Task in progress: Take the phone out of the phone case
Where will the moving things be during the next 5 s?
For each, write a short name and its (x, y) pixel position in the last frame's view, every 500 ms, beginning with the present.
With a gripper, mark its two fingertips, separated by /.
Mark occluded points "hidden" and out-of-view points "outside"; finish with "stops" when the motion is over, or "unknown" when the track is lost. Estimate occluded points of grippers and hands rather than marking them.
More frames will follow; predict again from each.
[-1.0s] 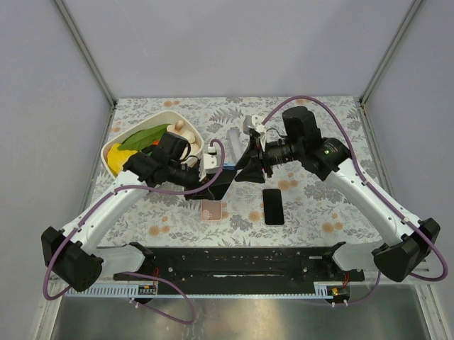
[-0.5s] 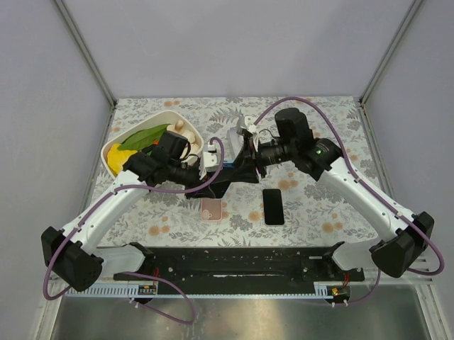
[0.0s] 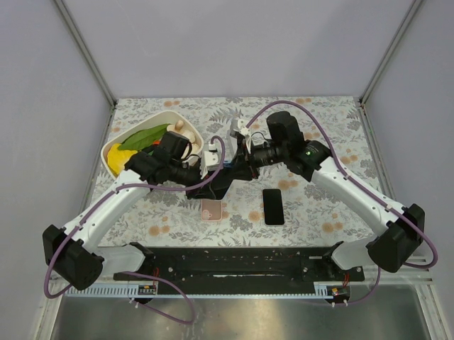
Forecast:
black phone: (223, 181) (228, 192) (232, 194) (234, 195) (235, 197) (234, 196) (235, 195) (237, 195) (239, 197) (239, 201) (239, 204)
light blue phone case: (223, 181) (228, 191) (232, 193) (234, 194) (235, 195) (234, 194) (235, 194) (237, 194) (238, 195) (236, 196) (235, 198)
left gripper: (220, 194)/(219, 189) (222, 197)/(219, 179) (222, 188)/(219, 169) (229, 179)/(225, 167) (236, 174)/(233, 167) (240, 181)/(237, 173) (241, 183)/(238, 175) (243, 183)/(241, 178) (243, 182)/(242, 178) (240, 179)/(240, 176) (236, 176)/(238, 174)
right gripper: (227, 176)/(228, 171) (231, 186)/(233, 182) (237, 189)/(238, 185) (239, 191)/(240, 187) (239, 193)/(240, 189) (238, 192)/(240, 188) (238, 192)/(240, 188) (241, 192)/(242, 188) (243, 193)/(244, 189) (243, 197)/(245, 192) (244, 200)/(246, 195)

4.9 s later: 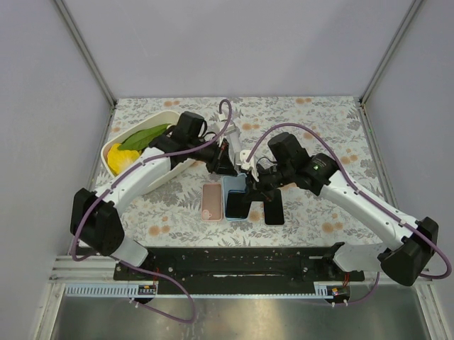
black phone: (238, 204) (241, 203) (271, 191) (292, 194) (296, 198) (296, 202) (298, 204) stops
light blue phone case: (235, 198) (233, 199) (240, 201) (241, 204) stops
left gripper: (236, 176)/(238, 174) (236, 181)/(238, 178) (242, 182)/(244, 180) (241, 184)/(243, 182) (240, 185)/(243, 182) (242, 181)/(243, 177) (241, 180)/(242, 175) (233, 177)/(237, 171) (215, 173)/(223, 165) (196, 168)/(210, 159) (180, 170)/(191, 154)
right gripper: (244, 200)/(245, 195) (247, 198)/(248, 194) (277, 187)/(278, 182) (296, 187)/(295, 182) (301, 189)/(299, 185) (301, 190)/(298, 187) (304, 193)/(300, 189) (306, 192)/(304, 188) (306, 186)/(311, 183) (306, 179)/(318, 177) (315, 182)/(316, 176)

